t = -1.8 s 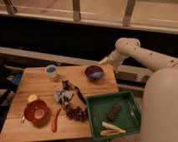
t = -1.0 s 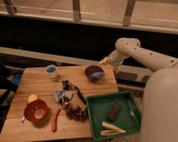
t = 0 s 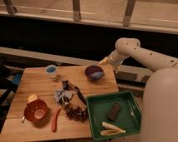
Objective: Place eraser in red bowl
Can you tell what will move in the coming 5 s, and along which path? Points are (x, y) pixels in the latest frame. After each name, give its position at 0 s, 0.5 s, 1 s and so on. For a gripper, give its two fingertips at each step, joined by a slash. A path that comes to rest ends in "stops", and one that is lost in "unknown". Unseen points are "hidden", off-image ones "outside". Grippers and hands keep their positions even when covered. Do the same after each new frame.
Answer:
robot's right gripper: (101, 65)/(116, 72) (101, 65)/(116, 72) (104, 68)/(120, 74) (115, 75)/(132, 83) (115, 88)/(132, 98) (114, 88)/(132, 98) (113, 93)/(132, 102) (111, 101)/(130, 110) (108, 101)/(126, 110) (106, 103)/(122, 111) (111, 105)/(120, 109)

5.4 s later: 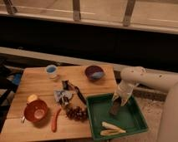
dark rectangular eraser: (116, 107) (118, 95) (105, 92) (99, 91) (89, 91) (73, 92) (62, 93) (57, 95) (46, 100) (31, 108) (31, 106)
robot's right gripper: (118, 102)/(119, 103) (120, 90)/(121, 91) (103, 86)/(105, 86) (101, 85)/(102, 86) (98, 85)/(99, 85) (76, 84)/(78, 85) (61, 86)/(62, 86) (61, 87)/(62, 87) (48, 92)/(49, 92) (26, 102)/(35, 101) (20, 102)/(41, 98)

